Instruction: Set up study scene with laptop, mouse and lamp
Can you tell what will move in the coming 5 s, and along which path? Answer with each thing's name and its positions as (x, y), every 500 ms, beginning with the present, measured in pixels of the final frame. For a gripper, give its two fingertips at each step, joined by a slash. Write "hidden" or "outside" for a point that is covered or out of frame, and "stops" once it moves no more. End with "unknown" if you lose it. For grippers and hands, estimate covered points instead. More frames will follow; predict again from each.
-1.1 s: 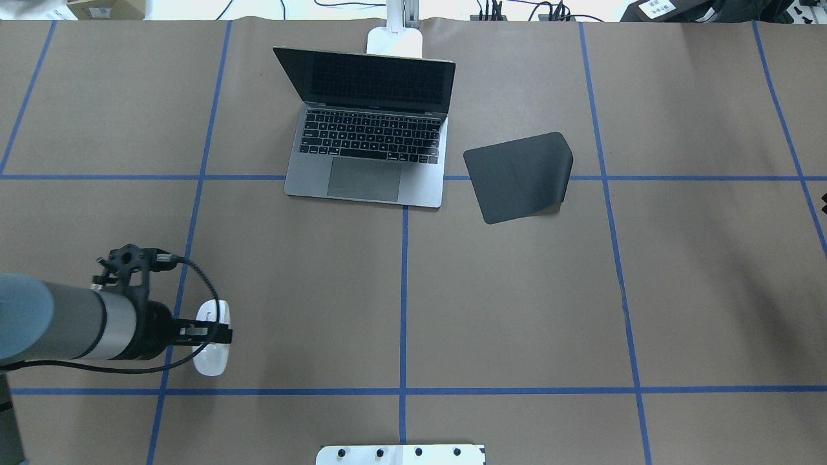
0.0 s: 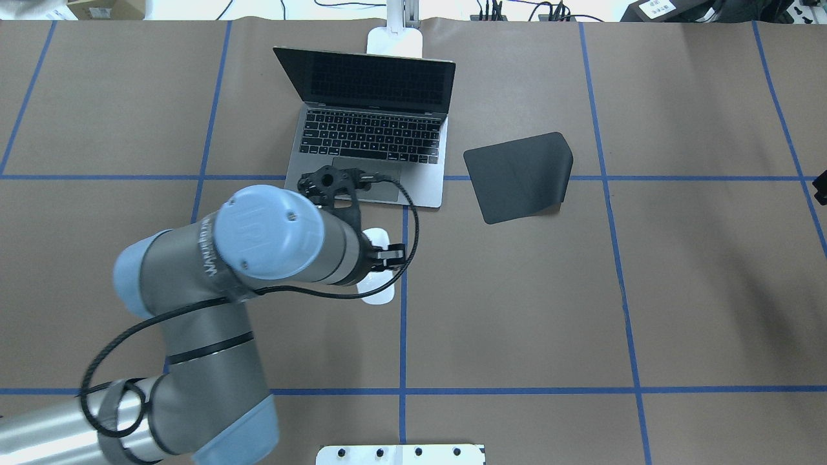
white computer mouse: (376, 266) hidden hidden hidden hidden (508, 178) stops
robot's left gripper: (357, 266)/(393, 264) (422, 233)/(459, 226) (479, 201)/(514, 192) (493, 185)/(525, 174) (497, 183)/(528, 172) (498, 171)/(530, 160) (502, 166)/(538, 153) (504, 159)/(542, 147) (468, 181)/(514, 170) (405, 207)/(455, 199) (307, 201)/(363, 197)

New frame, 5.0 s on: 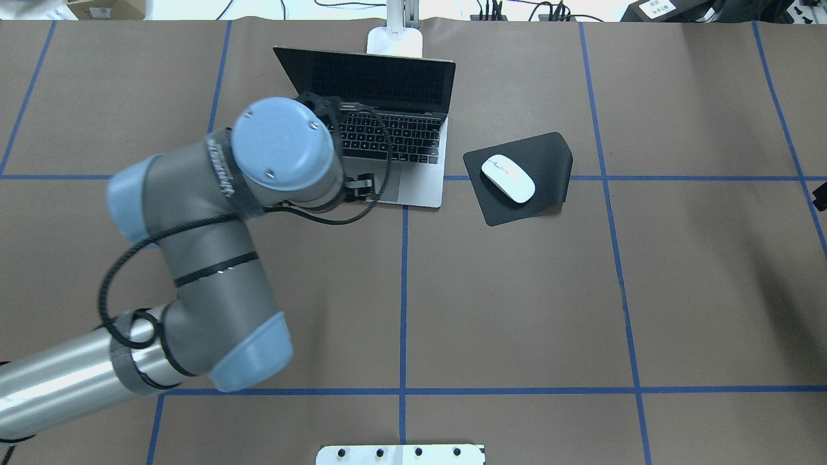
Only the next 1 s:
robot's left gripper: (302, 200)/(357, 197) (208, 171)/(265, 174) (111, 142)/(170, 149)

